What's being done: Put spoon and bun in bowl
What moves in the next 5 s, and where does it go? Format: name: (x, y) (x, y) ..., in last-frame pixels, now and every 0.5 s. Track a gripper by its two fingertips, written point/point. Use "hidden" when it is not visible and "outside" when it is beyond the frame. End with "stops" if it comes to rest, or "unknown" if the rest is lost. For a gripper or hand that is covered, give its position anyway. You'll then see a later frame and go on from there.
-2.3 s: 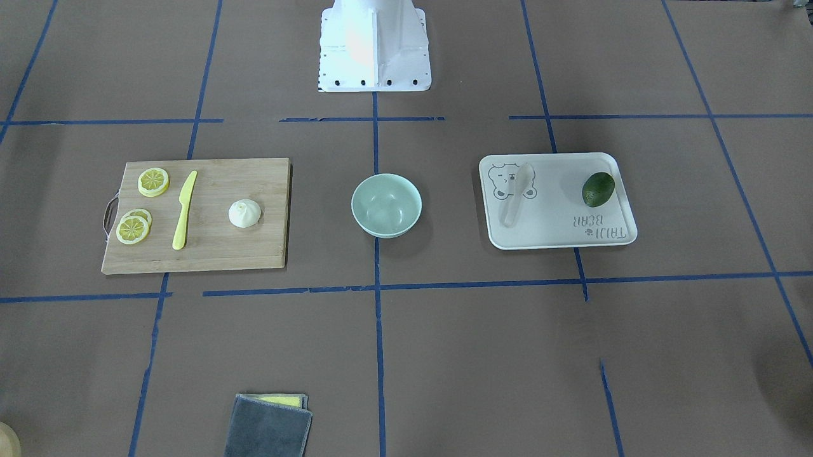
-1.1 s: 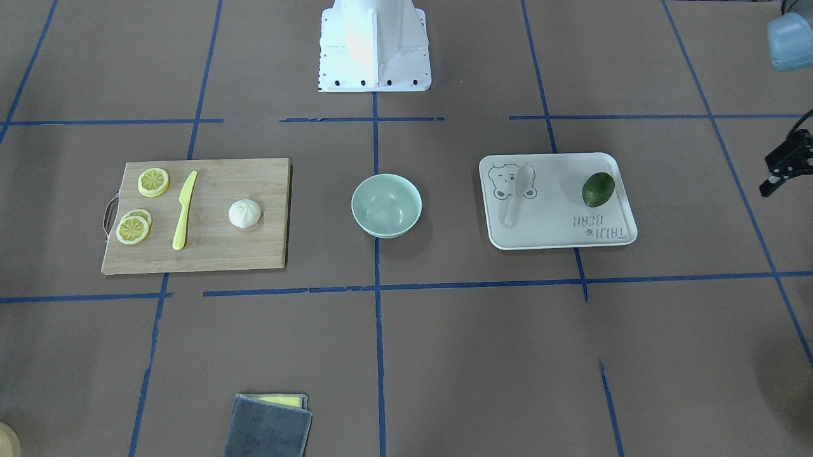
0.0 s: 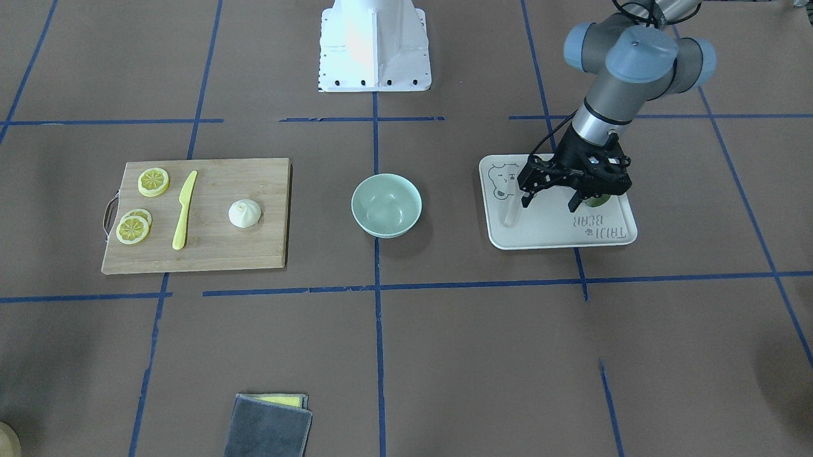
robot's left gripper: (571, 211)/(528, 206) (538, 206)/(500, 203) (533, 207)/(498, 205) (533, 209)/(501, 207) (528, 209)/(503, 208) (528, 209)/(503, 208) (525, 207)/(500, 205) (519, 205)/(499, 203) (509, 203)/(507, 203) (510, 202)/(507, 202) (508, 216)/(504, 216)
robot's right gripper: outside outside (27, 180)/outside (47, 179)/outside (59, 181)/(3, 184) (92, 184)/(36, 187) (116, 183)/(60, 186) (142, 183)/(87, 185) (155, 182)/(100, 184) (198, 183)/(144, 184) (226, 196)/(176, 198)

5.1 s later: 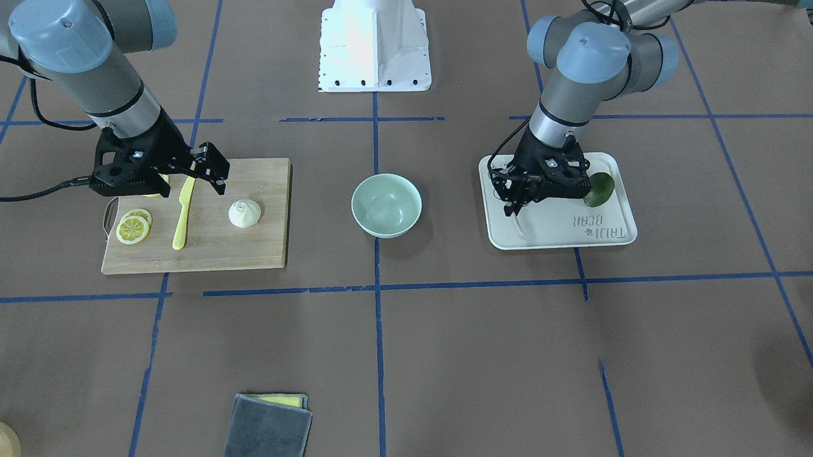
white spoon: (512, 202) (484, 206) (465, 208) (462, 208) (432, 212) (409, 215) (398, 217) (393, 219) stops
white bun: (244, 213) (244, 213) (245, 214) (246, 214) (244, 217) (240, 217) (248, 214) (270, 212) (292, 209) (324, 206) (358, 203)
robot's left gripper: (503, 217)/(499, 217) (480, 222)/(477, 222) (467, 225)/(464, 225) (464, 225)/(461, 225) (430, 229)/(427, 229) (404, 233)/(401, 233) (401, 228)/(393, 228) (417, 217)/(379, 216) (462, 217)/(418, 212) (543, 230)/(490, 223) (631, 239)/(571, 230)
robot's right gripper: (230, 198)/(180, 201) (256, 198)/(209, 203) (264, 207)/(219, 211) (264, 213)/(230, 216) (249, 217)/(241, 218) (243, 213)/(236, 214) (241, 214)/(235, 215) (249, 214)/(243, 215) (282, 209)/(275, 211) (365, 206)/(359, 208) (393, 205)/(387, 206)

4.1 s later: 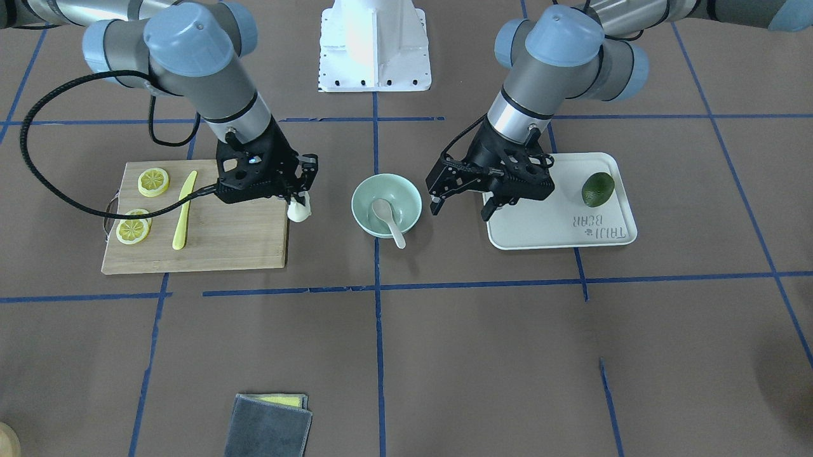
white bun: (299, 208) (333, 205) (368, 203) (392, 201) (384, 203) (377, 205) stops
robot's left gripper: (481, 220)/(435, 214) (568, 232)/(513, 225) (654, 243)/(593, 233) (702, 253)/(637, 242) (714, 253)/(648, 242) (723, 254)/(657, 243) (777, 256)/(708, 245) outside/(775, 232) outside outside outside
robot's right gripper: (301, 206)/(295, 207) (380, 208)/(374, 210) (395, 203)/(389, 204) (404, 197)/(386, 200) (417, 192)/(371, 199) (418, 191)/(372, 199) (413, 190)/(366, 198) (327, 180)/(275, 188) (183, 186)/(125, 199) (30, 182)/outside outside

